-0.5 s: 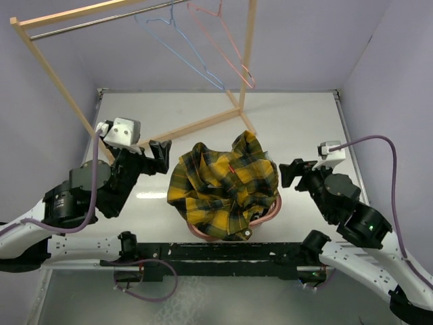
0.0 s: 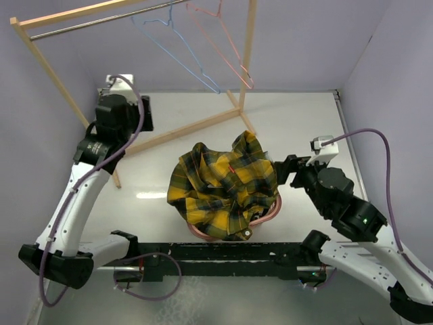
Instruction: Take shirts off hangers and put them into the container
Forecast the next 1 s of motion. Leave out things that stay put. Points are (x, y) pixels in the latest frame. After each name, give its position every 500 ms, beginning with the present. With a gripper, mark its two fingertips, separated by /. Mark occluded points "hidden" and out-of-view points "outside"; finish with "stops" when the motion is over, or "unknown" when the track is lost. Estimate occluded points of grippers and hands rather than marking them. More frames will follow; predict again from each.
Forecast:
robot's left gripper: (126, 115)/(150, 115) (127, 153)/(150, 151) (127, 164)/(150, 158)
robot's right gripper: (276, 162)/(299, 159) (275, 163)/(298, 161) (274, 173)/(296, 170)

